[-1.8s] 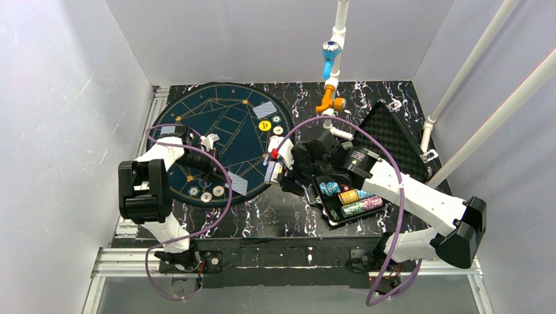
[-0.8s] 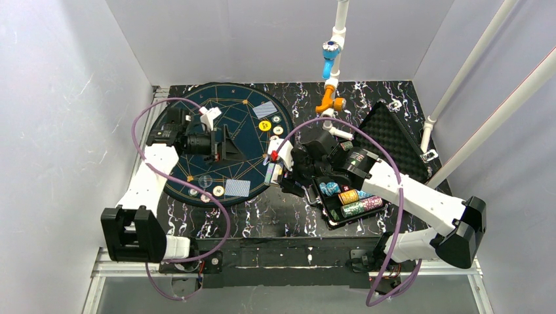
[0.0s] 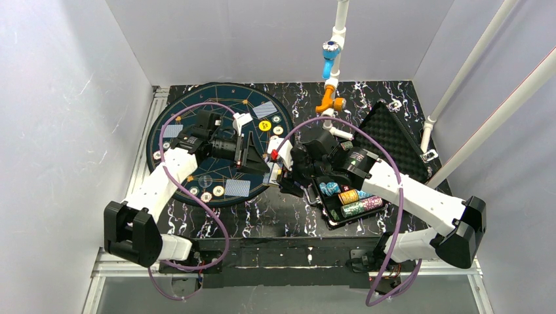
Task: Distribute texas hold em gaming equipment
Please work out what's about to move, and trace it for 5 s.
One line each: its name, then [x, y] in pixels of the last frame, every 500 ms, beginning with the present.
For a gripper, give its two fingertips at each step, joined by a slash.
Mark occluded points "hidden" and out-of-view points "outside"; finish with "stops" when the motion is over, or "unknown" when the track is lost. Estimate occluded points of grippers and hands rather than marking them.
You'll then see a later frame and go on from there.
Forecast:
blue-backed playing card: [272, 173] [268, 172] [264, 172] [261, 172] [229, 149] [202, 138] [179, 130] [175, 130] hidden hidden hidden
left gripper: [269, 169]/[265, 173] [264, 168]/[262, 170] [260, 169]/[259, 170] [257, 171]/[256, 173] [225, 149]/[223, 151] [198, 136]/[196, 138] [177, 127]/[175, 129] [178, 129]/[173, 133] [217, 141]/[213, 145] [257, 153]/[253, 156] [261, 160]/[257, 163]

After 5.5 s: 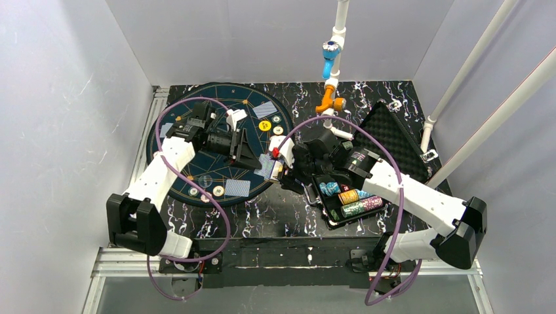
blue-backed playing card: [266, 167] [265, 166] [252, 158] [239, 141] [239, 122] [259, 108] [265, 109] stops
card deck in box: [276, 170] [276, 170] [277, 169] [280, 169] [284, 168] [286, 165] [286, 164] [286, 164] [285, 165] [282, 166] [279, 170]
left gripper: [262, 166]/[260, 168] [262, 167]/[260, 169] [247, 161]/[245, 163] [234, 144]/[233, 146] [237, 123]/[235, 125] [258, 107]/[256, 110] [262, 103]/[258, 111] [250, 95]/[239, 107] [243, 112]/[234, 123] [268, 159]/[262, 164] [270, 169]/[267, 172]
right gripper: [280, 161]/[275, 181] [280, 161]/[275, 181] [281, 161]/[276, 181] [284, 160]/[280, 180] [287, 159]/[283, 178] [289, 157]/[285, 176] [289, 155]/[284, 175] [290, 155]/[285, 174] [290, 156]/[283, 175] [286, 158]/[281, 178] [283, 162]/[278, 182]

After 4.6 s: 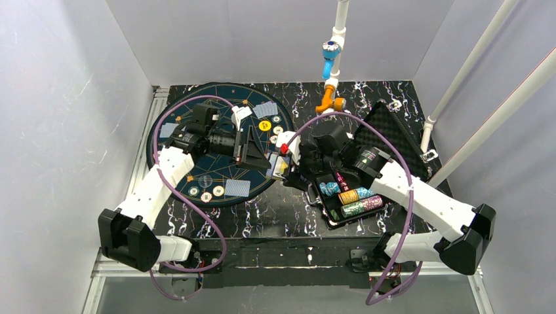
blue-backed playing card: [276, 166] [274, 169] [270, 171] [265, 171] [259, 174] [250, 177] [241, 181] [239, 184] stops
left gripper: [271, 165]/[266, 169] [270, 169]/[267, 172] [263, 164]/[260, 168] [261, 168]/[259, 170] [256, 171]/[254, 173] [246, 175]/[244, 176] [235, 178]/[234, 179] [231, 180]/[228, 183] [230, 178]/[224, 182] [244, 170]/[238, 175] [267, 164]/[263, 168]

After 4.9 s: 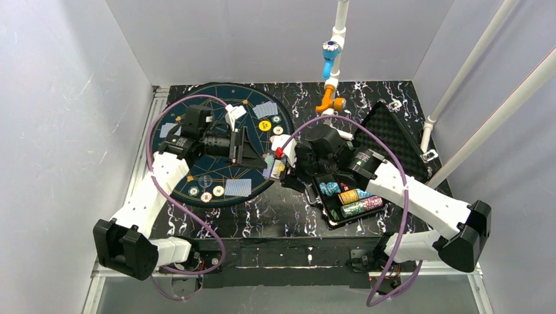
blue-backed playing card: [272, 167] [269, 165] [265, 163] [262, 161] hidden hidden hidden hidden hidden [234, 110] [234, 110]
card deck in box: [276, 169] [275, 167] [275, 166] [274, 164] [276, 161] [278, 159] [281, 156] stops
left gripper: [268, 164]/[263, 168] [266, 163]/[262, 167] [264, 162]/[262, 165] [263, 161]/[261, 163] [252, 144]/[250, 146] [240, 125]/[237, 127] [228, 106]/[225, 108] [236, 107]/[233, 109] [240, 109]/[237, 110] [243, 115]/[240, 116] [254, 129]/[250, 131]
right gripper: [281, 160]/[275, 180] [280, 158]/[273, 178] [280, 156]/[272, 177] [280, 155]/[271, 175] [282, 152]/[273, 173] [284, 150]/[276, 170] [287, 147]/[278, 167] stops

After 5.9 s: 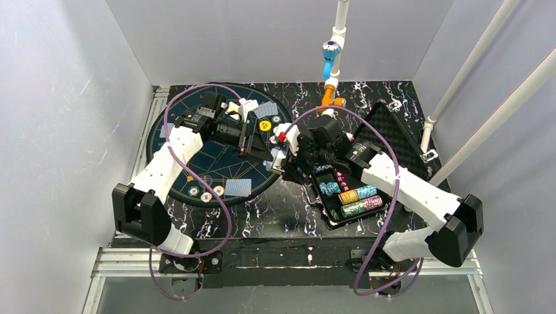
blue-backed playing card: [275, 159] [274, 158] [274, 158] [273, 157] [270, 157] [267, 156] [259, 150] [243, 136] hidden hidden hidden
left gripper: [274, 158]/[270, 160] [270, 156]/[266, 159] [265, 153]/[261, 157] [262, 151]/[258, 155] [263, 151]/[260, 155] [265, 152]/[263, 154] [258, 149]/[257, 152] [239, 137]/[237, 139] [211, 121]/[209, 123] [213, 112]/[210, 114] [222, 118]/[219, 120]

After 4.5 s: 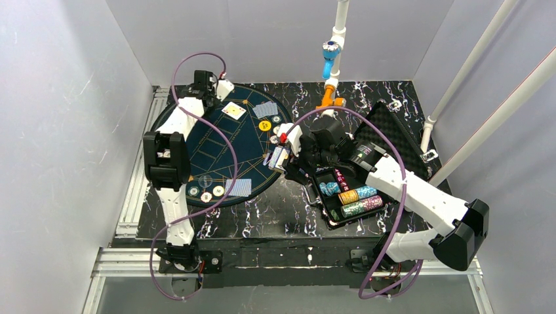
blue-backed playing card: hidden hidden hidden hidden [274, 162] [271, 164] [268, 163] [266, 162] [260, 157] [226, 145] [194, 132]
left gripper: [212, 112]/[209, 114] [221, 117]/[218, 119] [230, 122]/[227, 124] [242, 119]/[232, 121] [256, 140]/[249, 144] [267, 163]/[263, 167] [265, 166]/[263, 168] [263, 164]/[261, 167] [251, 158]/[250, 160] [223, 146]/[221, 148] [195, 133]/[192, 134]

